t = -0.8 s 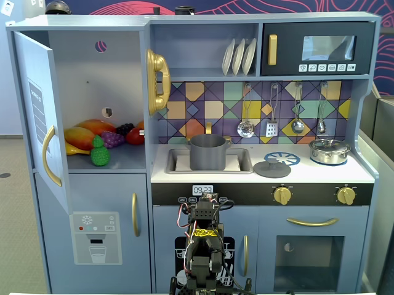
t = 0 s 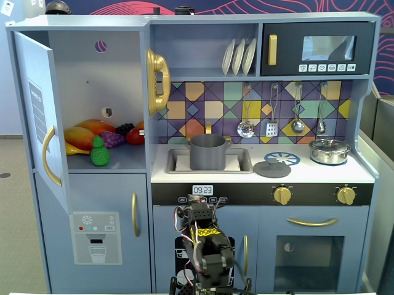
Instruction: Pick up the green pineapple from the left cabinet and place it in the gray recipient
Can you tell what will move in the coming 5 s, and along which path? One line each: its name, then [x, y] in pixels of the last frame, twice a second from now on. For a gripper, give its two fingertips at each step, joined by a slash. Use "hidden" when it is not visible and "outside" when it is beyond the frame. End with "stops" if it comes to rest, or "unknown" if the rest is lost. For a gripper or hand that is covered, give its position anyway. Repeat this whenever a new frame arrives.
green toy pineapple: [100, 152] [100, 152] [100, 152] [100, 152] [99, 152] [91, 145] [115, 122] [166, 101] hidden hidden hidden
black robot gripper: [190, 209]/[195, 208] [113, 169]/[119, 167] [92, 158]/[111, 154] [90, 158]/[111, 154] [89, 158]/[107, 154] [80, 151]/[100, 147] [105, 127]/[124, 121] [155, 103]/[175, 100] [187, 112]/[206, 112] [198, 128]/[217, 128] [198, 137]/[217, 137]

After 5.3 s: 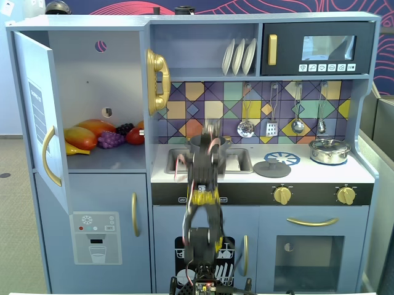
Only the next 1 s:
black robot gripper: [198, 146]/[211, 146] [201, 204]/[207, 204] [200, 209]/[205, 209]

